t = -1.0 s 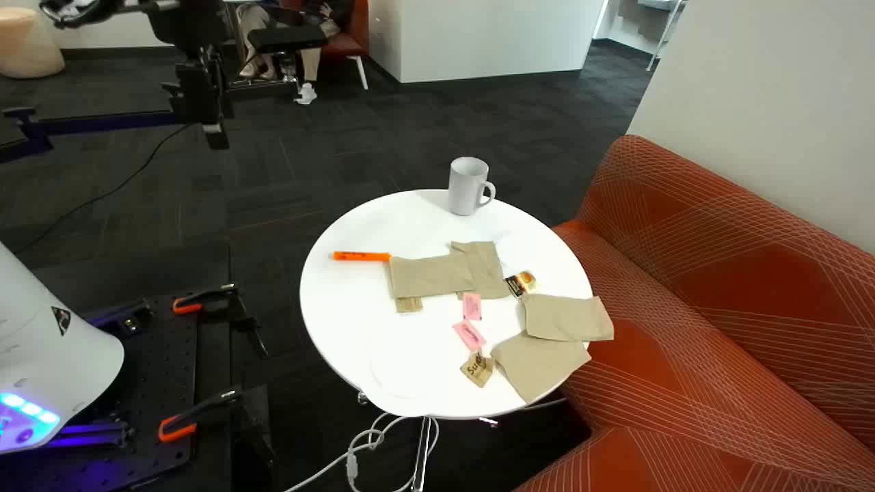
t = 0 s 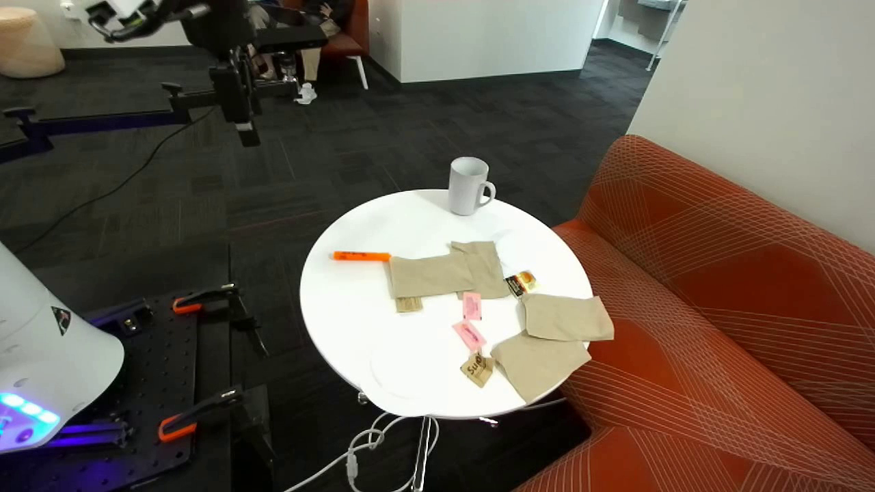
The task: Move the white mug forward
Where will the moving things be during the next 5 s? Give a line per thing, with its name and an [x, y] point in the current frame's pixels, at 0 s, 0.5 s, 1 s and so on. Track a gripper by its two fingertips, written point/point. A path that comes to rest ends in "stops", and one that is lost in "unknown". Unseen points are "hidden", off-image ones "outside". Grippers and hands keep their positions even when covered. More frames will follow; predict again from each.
gripper: [255, 143]/[257, 114] [320, 129]/[321, 104] [391, 130]/[391, 109] [432, 129]/[430, 108] [434, 130]/[431, 109] [443, 151]/[441, 130] [452, 164]/[451, 143] [460, 173]/[461, 151] [468, 187]/[471, 166] [466, 198]/[471, 177] [469, 196]/[472, 186]

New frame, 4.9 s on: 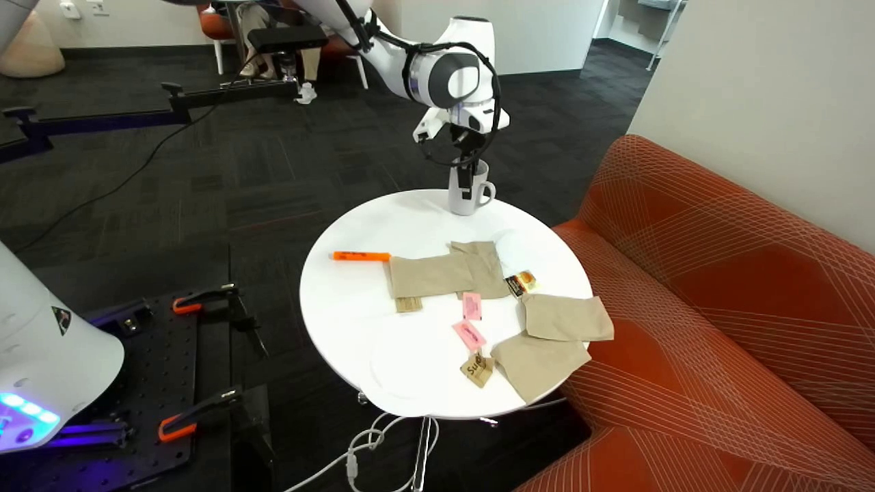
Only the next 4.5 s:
white mug: [469, 186] [470, 186] [465, 190] [455, 197] [443, 208] [424, 217] [412, 222] stops
gripper: [469, 197]/[472, 184] [470, 193]/[470, 191] [463, 194]/[464, 192] [455, 200]/[456, 198] [443, 213]/[444, 211] [420, 224]/[422, 221] [408, 228]/[409, 225] [409, 215]/[416, 199] [388, 188]/[397, 167] [377, 176]/[381, 156]

